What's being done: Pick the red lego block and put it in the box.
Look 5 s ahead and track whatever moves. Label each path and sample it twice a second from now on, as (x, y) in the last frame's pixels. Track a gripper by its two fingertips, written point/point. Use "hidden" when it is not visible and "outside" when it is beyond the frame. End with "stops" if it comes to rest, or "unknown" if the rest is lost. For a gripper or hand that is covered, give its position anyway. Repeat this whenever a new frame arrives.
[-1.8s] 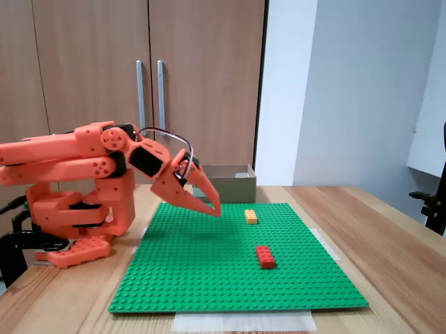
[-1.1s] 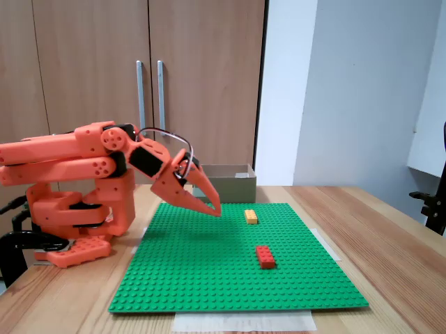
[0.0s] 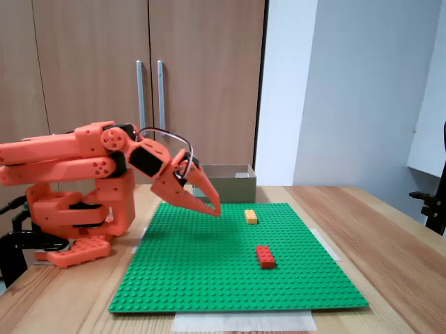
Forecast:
gripper: (217, 224)/(217, 224) (217, 224)/(217, 224) (217, 224)/(217, 224) (217, 224)/(217, 224) (217, 224)/(217, 224) (217, 224)/(217, 224) (217, 223)/(217, 223) (217, 224)/(217, 224) (219, 212)/(219, 212) (225, 206)/(229, 204) (221, 214)/(254, 206)

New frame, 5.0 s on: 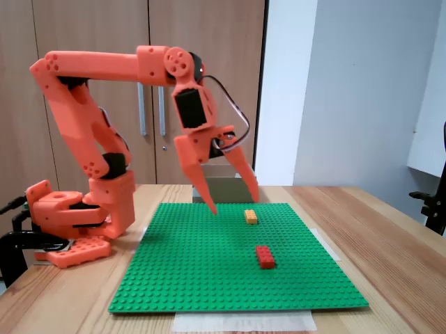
red lego block: (265, 257) (265, 257) (265, 257) (265, 257) (265, 257) (264, 254) (262, 249) (260, 243) (254, 199) (242, 151) (230, 137)
gripper: (221, 214)/(254, 206) (240, 220)/(273, 214) (241, 241)/(272, 239) (253, 248)/(283, 247) (251, 253)/(277, 255) (256, 255)/(276, 255) (255, 261)/(264, 260) (257, 248)/(266, 247) (254, 196)/(263, 193) (239, 149)/(245, 146) (227, 136)/(232, 132)

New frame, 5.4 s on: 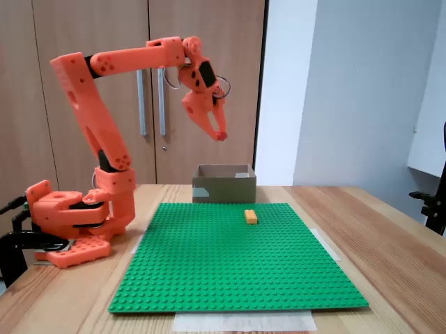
red lego block: (221, 136) (227, 157) (226, 171) hidden hidden hidden hidden hidden hidden hidden hidden
gripper: (220, 141)/(223, 137) (225, 160)/(229, 158) (223, 175)/(227, 172) (219, 184)/(222, 182) (221, 185)/(226, 182) (225, 185)/(232, 180) (232, 153)/(235, 151) (263, 123)/(263, 123) (252, 137)/(252, 137) (237, 182)/(237, 182) (227, 210)/(227, 210)

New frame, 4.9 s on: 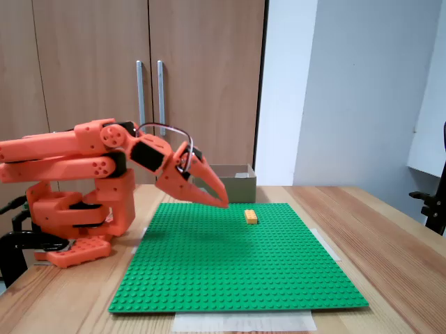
gripper: (228, 207)/(228, 207) (221, 222)/(221, 222) (217, 227)/(217, 227) stops

